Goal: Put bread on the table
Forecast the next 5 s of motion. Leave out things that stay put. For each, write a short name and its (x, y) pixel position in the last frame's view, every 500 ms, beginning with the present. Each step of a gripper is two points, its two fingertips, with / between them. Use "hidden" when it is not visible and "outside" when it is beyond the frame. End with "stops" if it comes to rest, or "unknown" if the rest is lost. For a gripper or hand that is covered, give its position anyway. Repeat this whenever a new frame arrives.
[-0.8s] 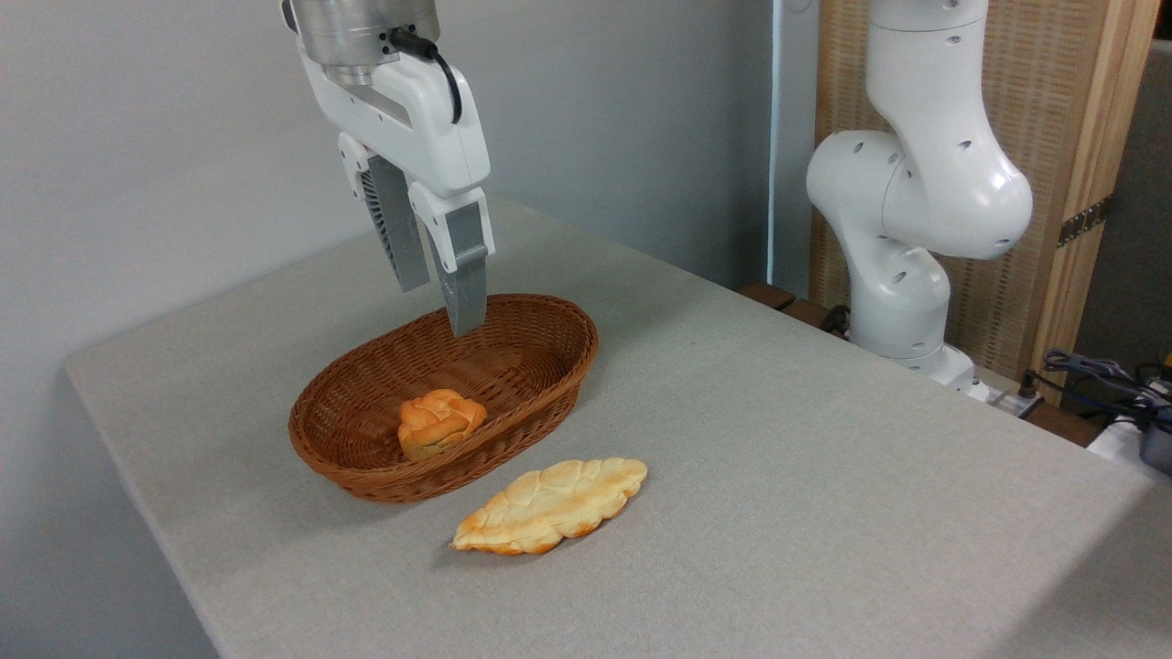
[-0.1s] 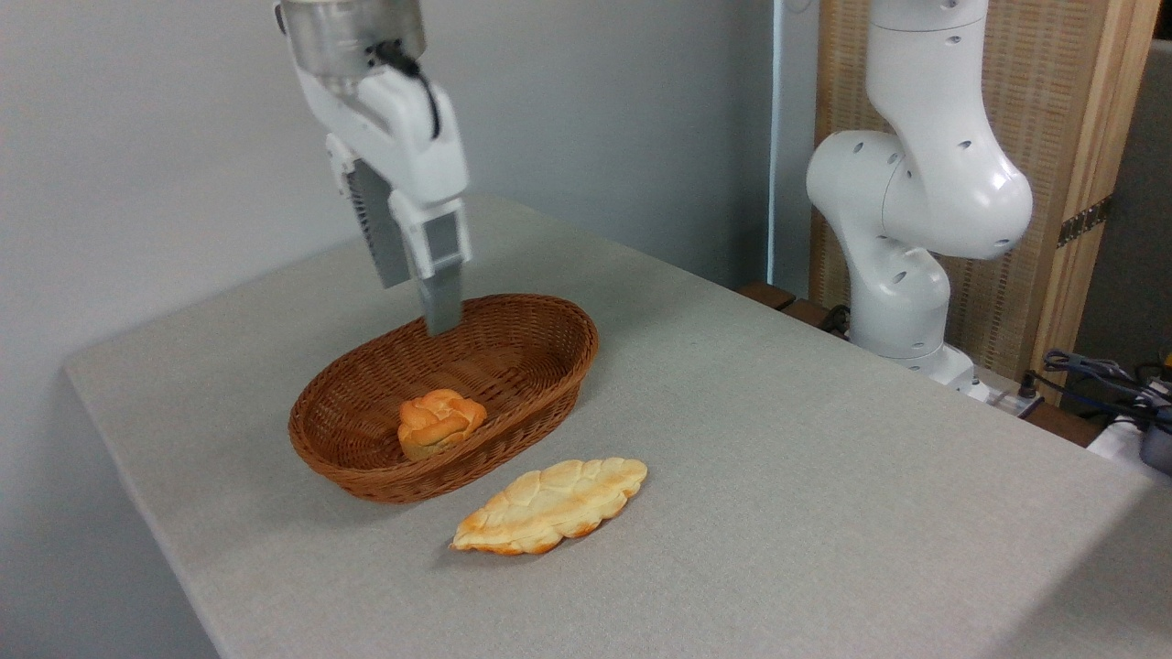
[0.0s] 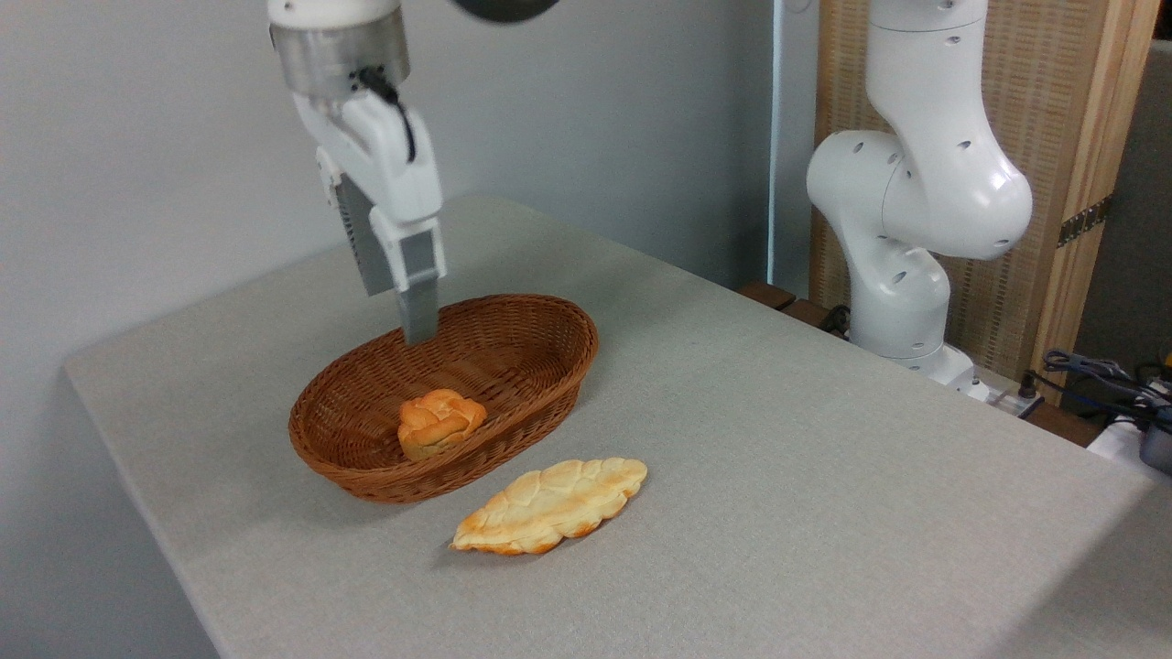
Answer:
round orange knotted bread roll: (441, 423) (441, 423) (447, 416) (437, 406) (425, 389) (471, 462) (502, 581) (508, 609) stops
robot gripper: (419, 341)/(377, 293) (414, 417)/(401, 368) (430, 450)/(421, 412) (420, 438)/(412, 401) (408, 417)/(401, 381) (453, 493)/(441, 452) (484, 615)/(470, 569) (492, 630)/(463, 574) (489, 574)/(443, 513) (462, 386)/(405, 339) (452, 350)/(403, 306)

